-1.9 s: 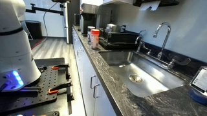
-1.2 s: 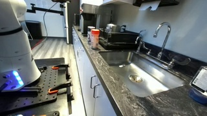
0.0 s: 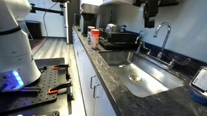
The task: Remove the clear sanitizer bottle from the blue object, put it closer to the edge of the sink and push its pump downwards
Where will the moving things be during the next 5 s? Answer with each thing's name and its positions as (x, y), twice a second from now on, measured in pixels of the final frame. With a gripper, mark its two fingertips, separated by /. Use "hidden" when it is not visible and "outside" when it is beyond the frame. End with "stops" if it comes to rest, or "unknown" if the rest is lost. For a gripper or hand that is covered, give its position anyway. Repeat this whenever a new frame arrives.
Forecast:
gripper: (151, 28)/(147, 28) (152, 29)/(149, 28) (154, 40)/(155, 39) (165, 48)/(168, 47) (175, 53)/(178, 53) (175, 52)/(177, 51) (172, 57)/(179, 57) (179, 63)/(188, 61) (190, 68)/(201, 67) (196, 69)/outside (196, 72)/outside

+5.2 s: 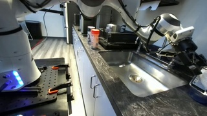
clear sanitizer pump bottle: (206, 79) (206, 78) (206, 73) (203, 66) (194, 63) (188, 62) (183, 66) (175, 73) (174, 76) (174, 78) (175, 79)
gripper: (199, 75)/outside (206, 73)/outside outside (205, 62)/outside (190, 59)/(194, 60) (186, 57)/(190, 59) (183, 62)/(187, 63) (169, 71)/(175, 72) (170, 73)/(177, 72) (171, 79)/(177, 77) (171, 79)/(178, 77)

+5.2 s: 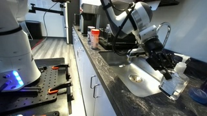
gripper: (169, 79)/(175, 77) (169, 80)/(175, 78) (171, 80)/(176, 78) (171, 81)/(176, 79) (171, 82)/(176, 80) (167, 82)/(177, 78) (166, 79)/(177, 74) (163, 67)/(172, 64) (158, 56)/(162, 52) (157, 48)/(157, 48) (164, 39)/(160, 40)

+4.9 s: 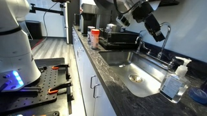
gripper: (162, 40)/(159, 41) (167, 37)/(165, 37) (167, 37)/(167, 37) (168, 38)/(168, 38) (162, 41)/(162, 41) (170, 40)/(170, 40) (173, 39)/(173, 39) (164, 42)/(164, 42) (166, 39)/(166, 39) (178, 43)/(178, 43) (184, 48)/(184, 48)

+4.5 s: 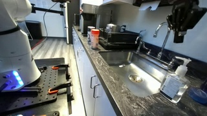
gripper: (178, 43)/(178, 43) (184, 48)/(184, 48) (187, 52)/(187, 52) (188, 54)/(187, 54) (187, 56)/(186, 56) (186, 58)/(186, 58) stops

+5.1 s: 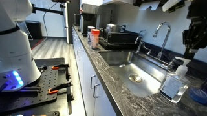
gripper: (187, 59)/(187, 59) (187, 59)/(187, 59) (187, 59)/(187, 59) (187, 60)/(187, 60) (186, 62)/(186, 62) (186, 62)/(186, 62) (190, 59)/(190, 59) (191, 50)/(191, 50) (185, 34)/(185, 34) (169, 29)/(168, 29) (157, 28)/(155, 28)

